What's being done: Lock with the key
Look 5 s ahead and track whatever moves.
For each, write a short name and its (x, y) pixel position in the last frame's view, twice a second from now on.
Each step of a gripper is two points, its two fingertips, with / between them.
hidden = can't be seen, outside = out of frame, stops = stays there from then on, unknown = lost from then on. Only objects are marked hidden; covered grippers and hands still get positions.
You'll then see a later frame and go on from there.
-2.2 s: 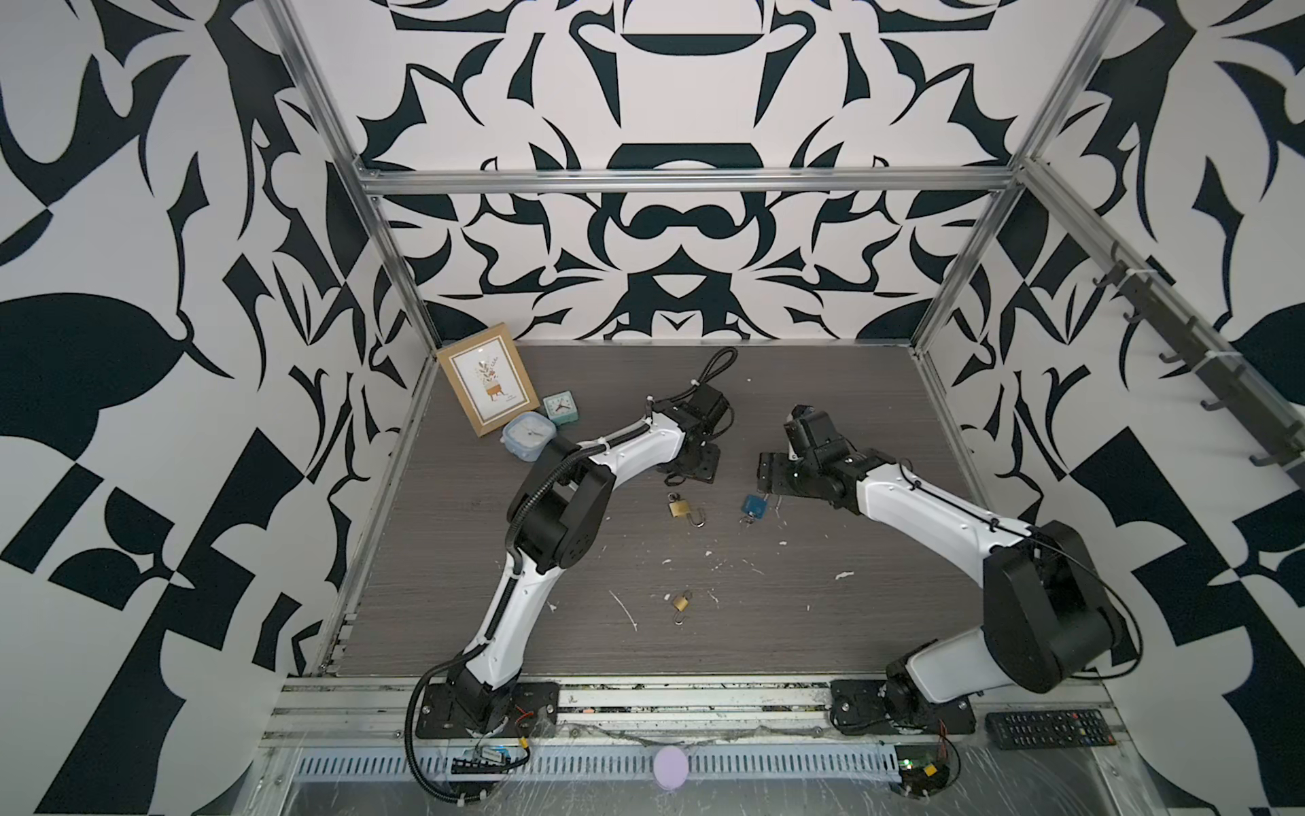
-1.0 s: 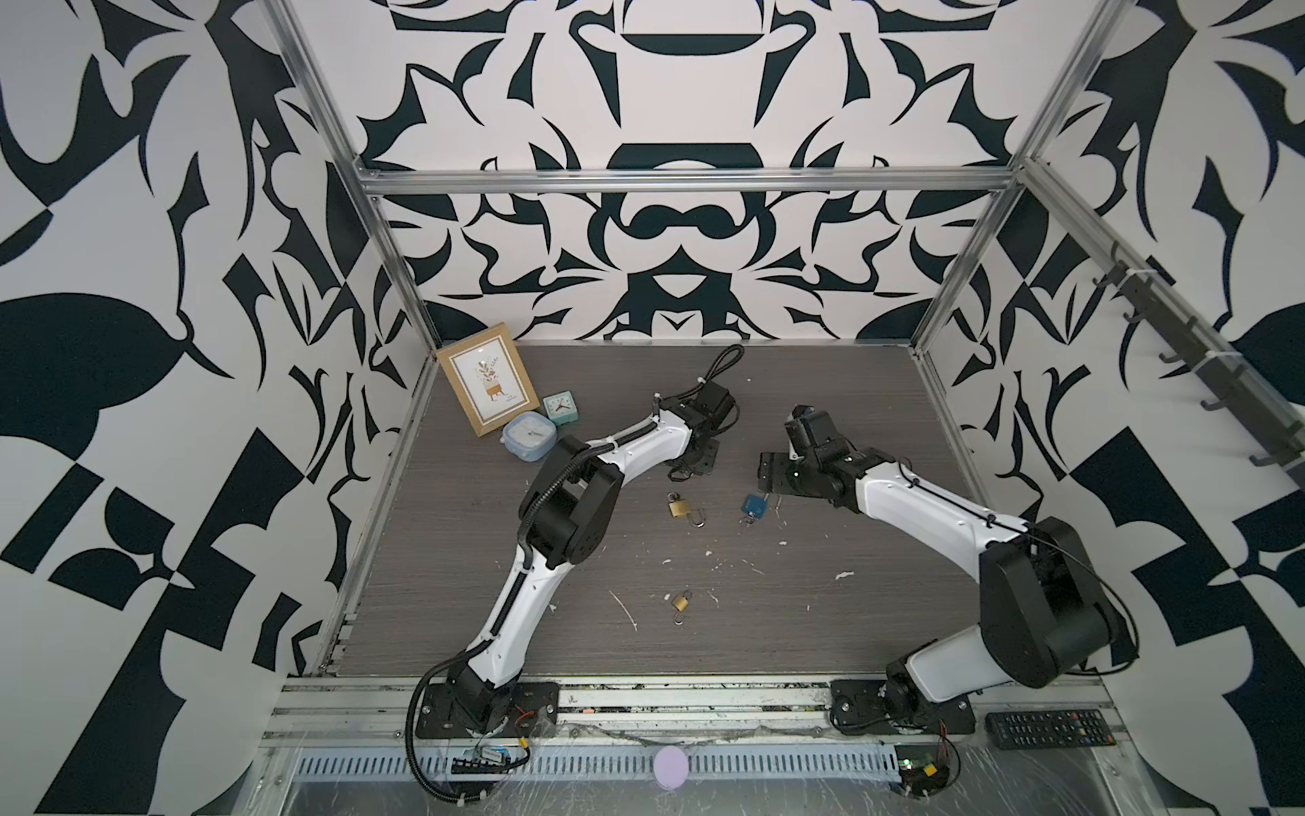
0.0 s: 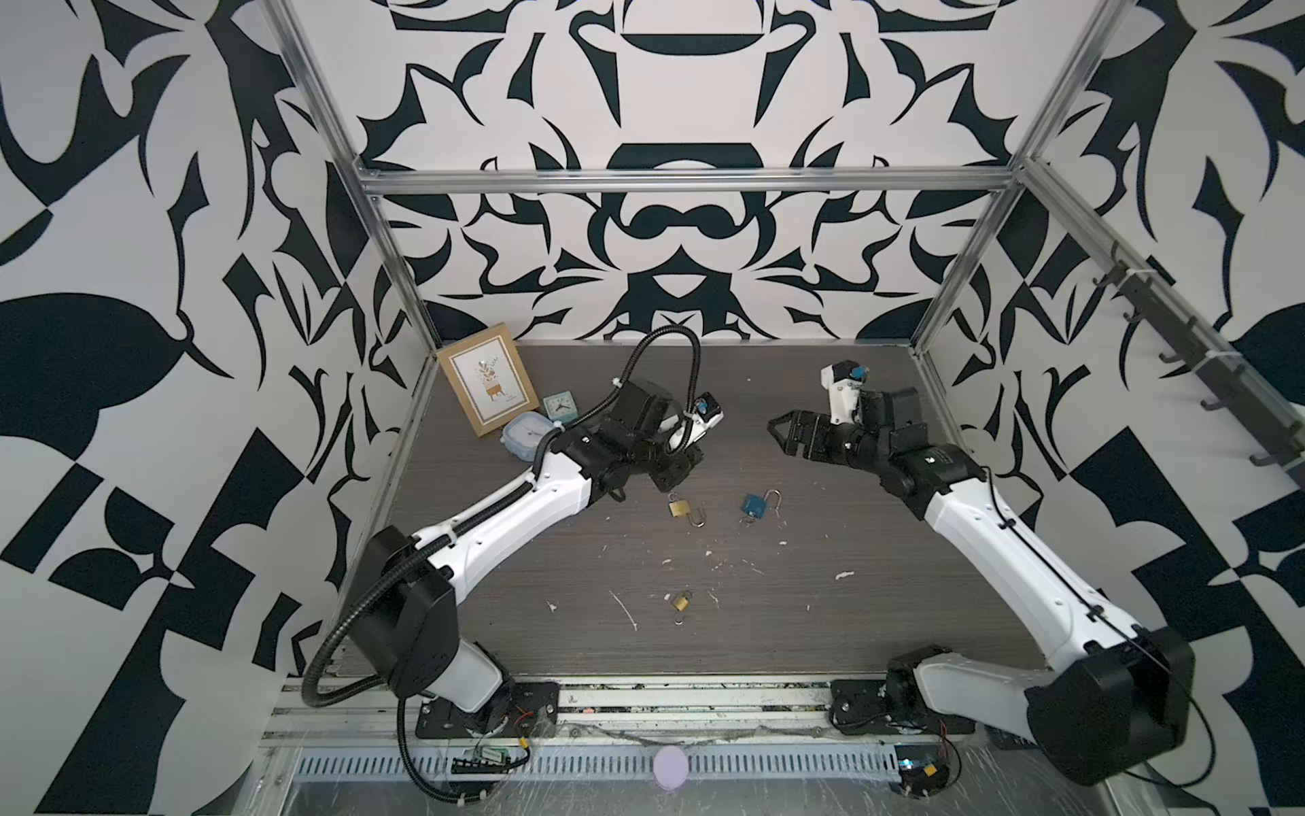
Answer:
robot's left gripper: (690, 444)/(700, 458) (691, 483)/(694, 503) (693, 483)/(695, 502) (693, 480)/(695, 499) (695, 486)/(697, 505) (697, 487)/(699, 507) (697, 484)/(700, 503) (699, 472)/(703, 490) stops
robot's right gripper: (770, 425)/(809, 432) (724, 449)/(752, 445) (709, 467)/(735, 459) (718, 465)/(739, 458) (710, 482)/(724, 471) (709, 485)/(717, 478) (711, 486)/(715, 482) (714, 478)/(715, 477) (710, 474)/(712, 473) stops

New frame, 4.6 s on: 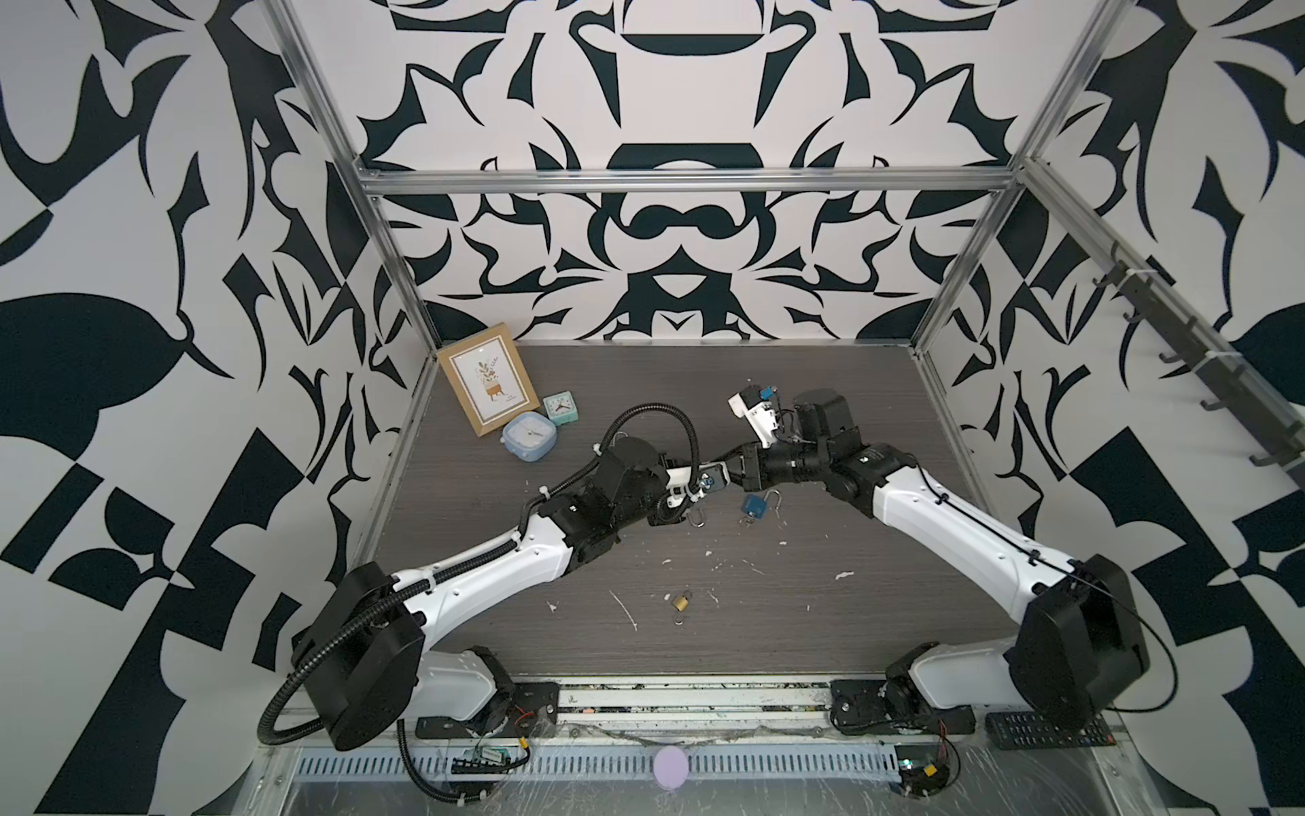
robot's left gripper: (698, 464)/(703, 482) (698, 469)/(704, 486) (700, 470)/(707, 486) (696, 465)/(704, 480) (694, 461)/(703, 476) (694, 473)/(704, 487) (682, 451)/(697, 456) (671, 439)/(679, 430) stops
robot's right gripper: (707, 468)/(708, 468) (706, 470)/(707, 470) (704, 471)/(705, 471) (698, 467)/(699, 467) (696, 461)/(697, 460) (696, 443)/(708, 441) (734, 433)/(750, 428) (736, 444)/(747, 439) (694, 458)/(703, 454) (690, 450)/(697, 446) (688, 444)/(695, 441)

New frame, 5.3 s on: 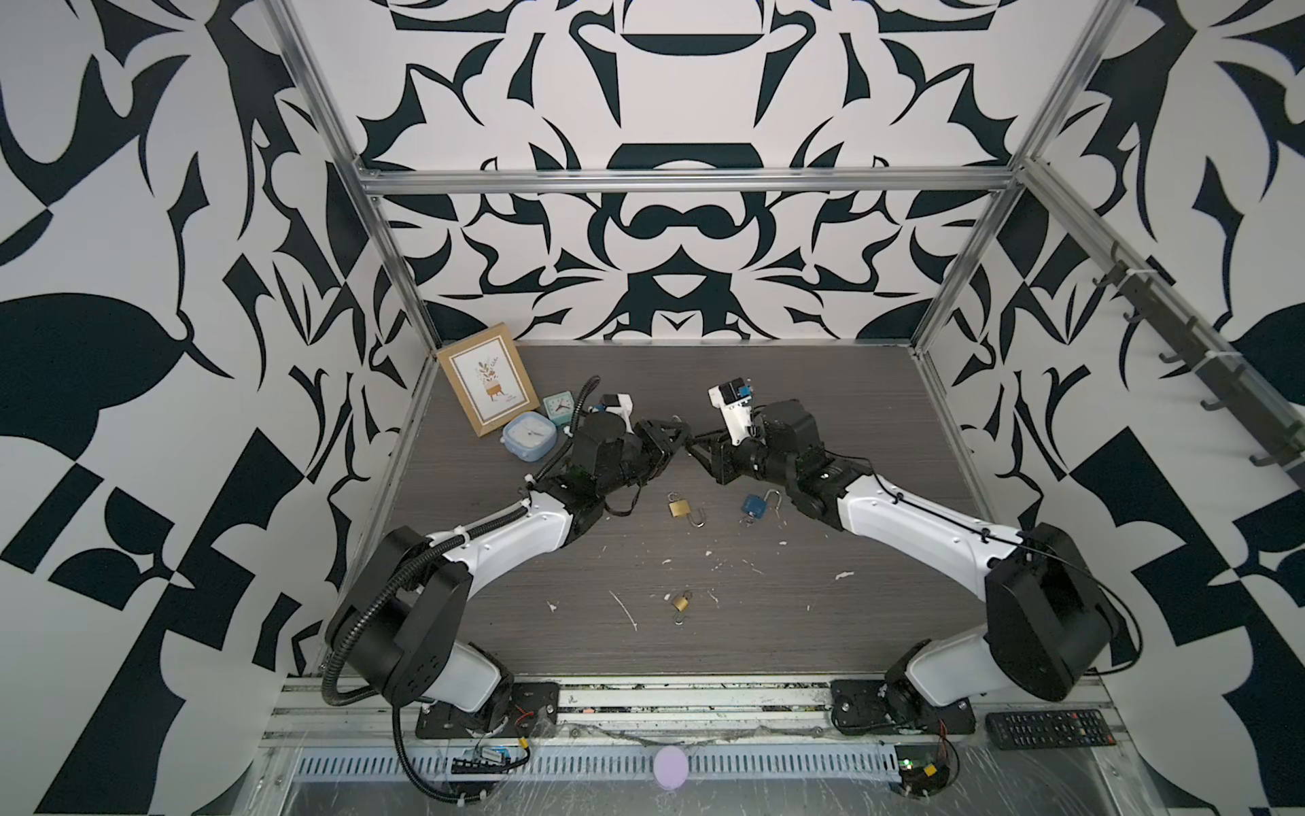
black padlock: (677, 430) (675, 429) (675, 428) (673, 428) (671, 425) (641, 390) (685, 392) hidden (687, 457) stops
robot's left gripper: (681, 437)/(687, 427) (680, 437)/(686, 427) (679, 436)/(685, 426) (678, 438)/(685, 427) (675, 435)/(681, 424) (618, 390)/(623, 379) (677, 397)/(691, 394) (696, 449)/(708, 457) (683, 450)/(693, 459) (680, 452)/(689, 462) (671, 444)/(690, 467)
robot's right gripper: (688, 442)/(697, 438) (687, 439)/(694, 436) (685, 439)/(694, 435) (684, 442)/(688, 440) (684, 439)/(685, 439) (699, 468)/(700, 467) (738, 462)/(739, 462) (770, 463)/(771, 463) (769, 472)/(770, 472) stops

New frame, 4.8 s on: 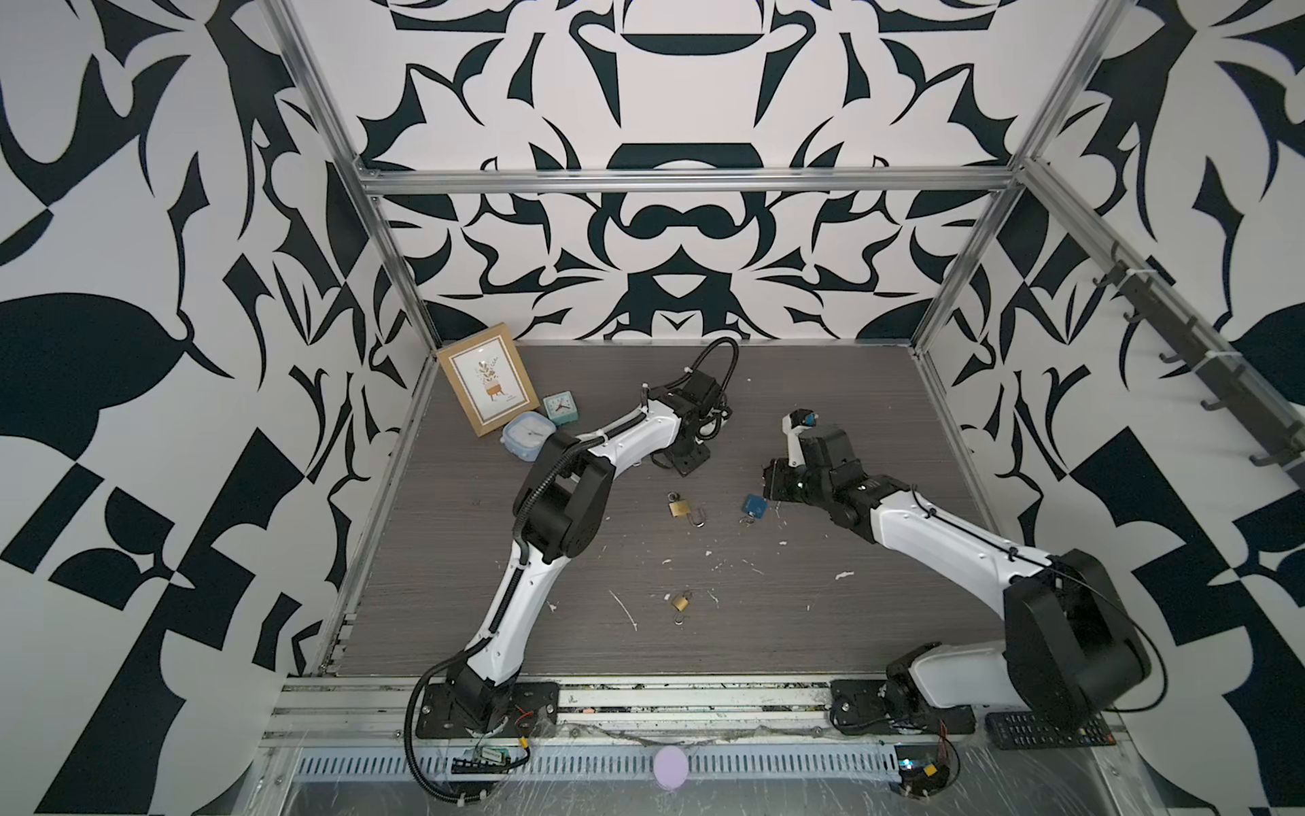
robot's left gripper: (675, 445)/(692, 466) (658, 403)/(685, 429) (603, 412)/(654, 436) (597, 419)/(650, 441) stops
robot's right gripper: (765, 473)/(766, 473) (753, 473)/(754, 474) (722, 470)/(723, 470) (704, 467)/(705, 467) (695, 465)/(697, 466) (691, 466)/(697, 469) (686, 469)/(692, 471) (683, 469)/(689, 471) (674, 459)/(685, 462) (668, 477)/(682, 480) (667, 480)/(682, 484)

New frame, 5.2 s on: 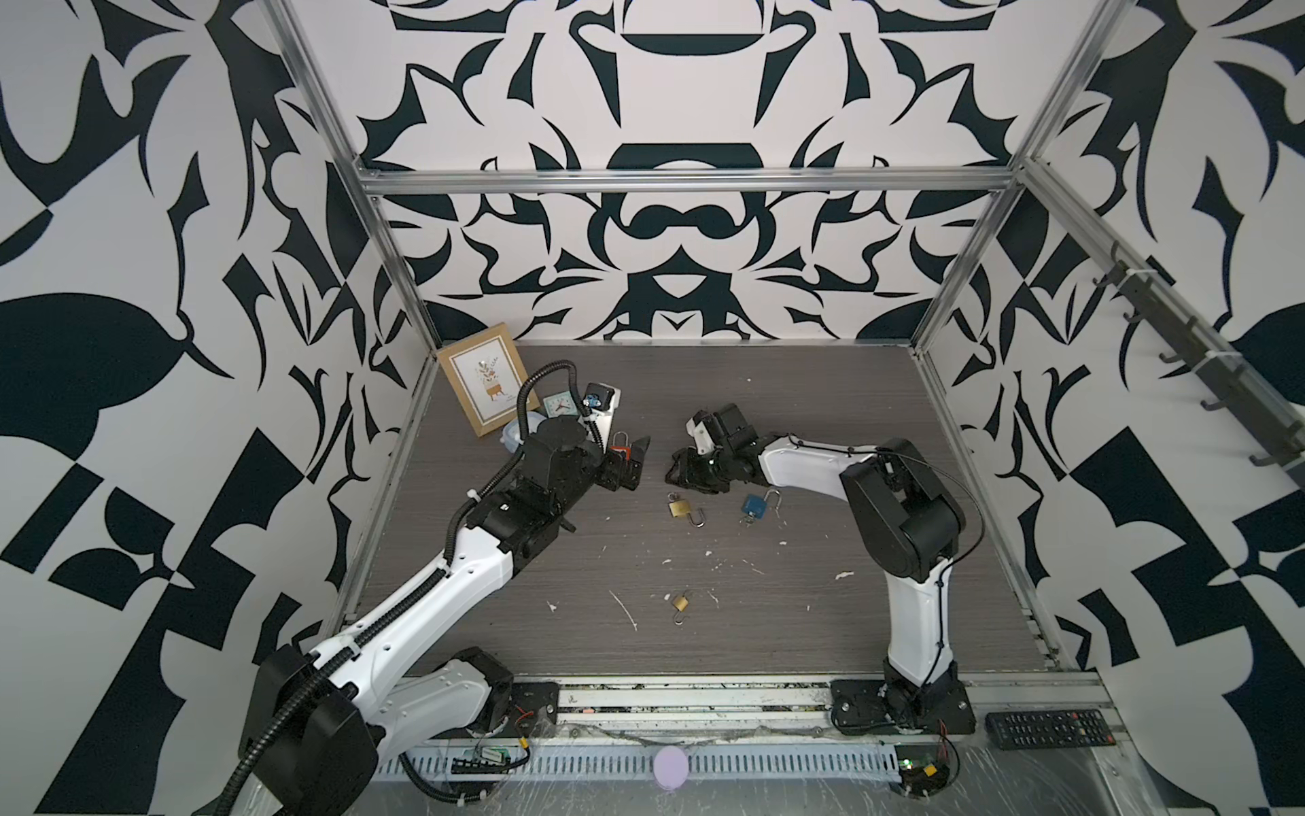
robot's left gripper: (594, 418)/(647, 439) (594, 418)/(647, 439) (594, 419)/(646, 440) (585, 423)/(639, 441) (597, 439)/(644, 444) (613, 500)/(655, 488) (653, 491)/(690, 486) (662, 452)/(700, 485) (655, 452)/(679, 494) (667, 456)/(691, 497) (656, 462)/(682, 502)
robot's right gripper: (666, 479)/(681, 482) (665, 474)/(680, 477) (668, 471)/(684, 474) (663, 453)/(686, 456) (694, 475)/(724, 469) (721, 528)/(754, 522) (735, 531)/(768, 522) (735, 523)/(770, 516) stops

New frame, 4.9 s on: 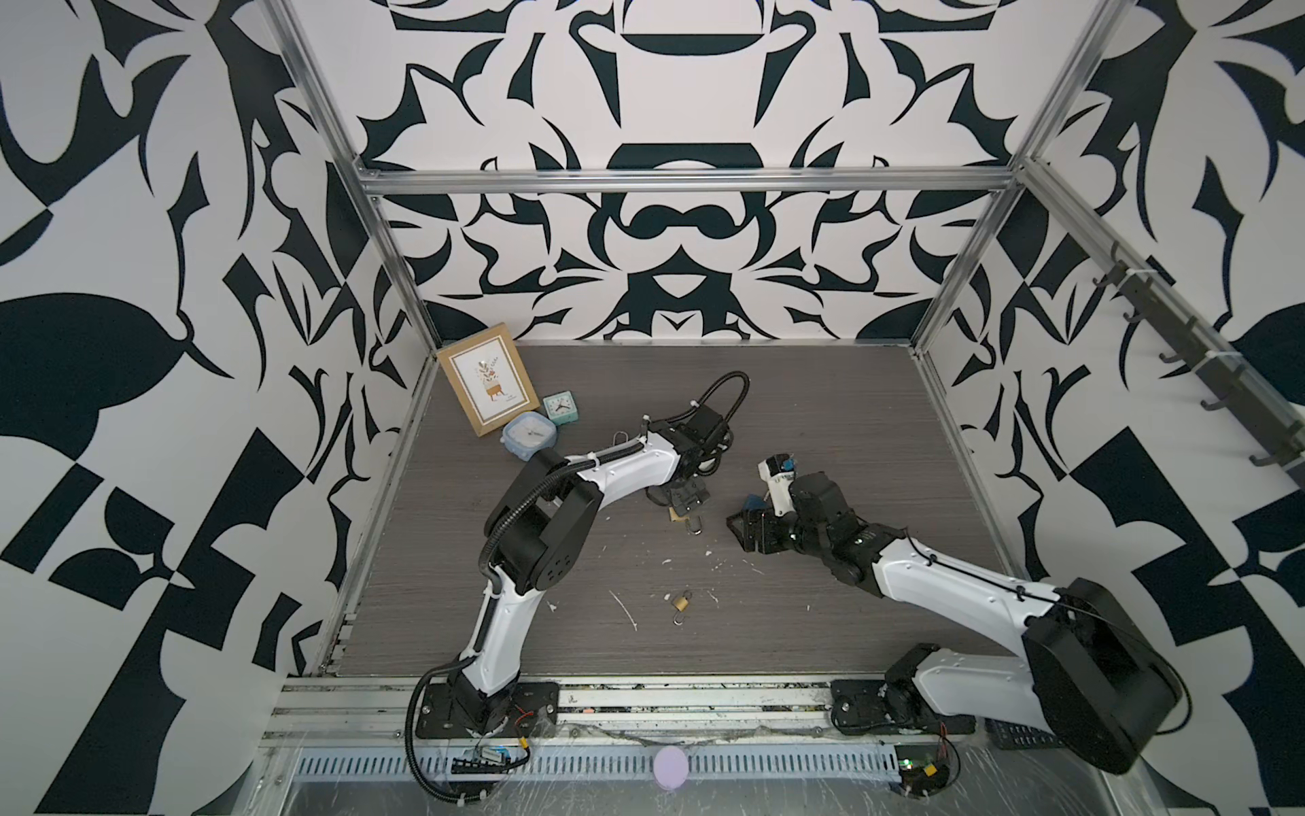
robot's left gripper: (659, 460)/(685, 500) (640, 474)/(667, 512) (638, 480)/(669, 516) (663, 491)/(694, 525) (662, 508)/(694, 538) (668, 510)/(692, 533) (667, 513)/(689, 536) (669, 515)/(690, 536) (675, 515)/(692, 533) (678, 517)/(689, 530) (686, 498)/(695, 514)
robot's right gripper: (729, 521)/(763, 516) (728, 520)/(762, 514) (727, 519)/(761, 513) (723, 513)/(756, 507) (722, 512)/(754, 505) (721, 514)/(754, 508) (721, 513)/(753, 506) (721, 512)/(753, 506) (722, 510)/(755, 503) (724, 509)/(757, 503) (744, 471)/(783, 473)

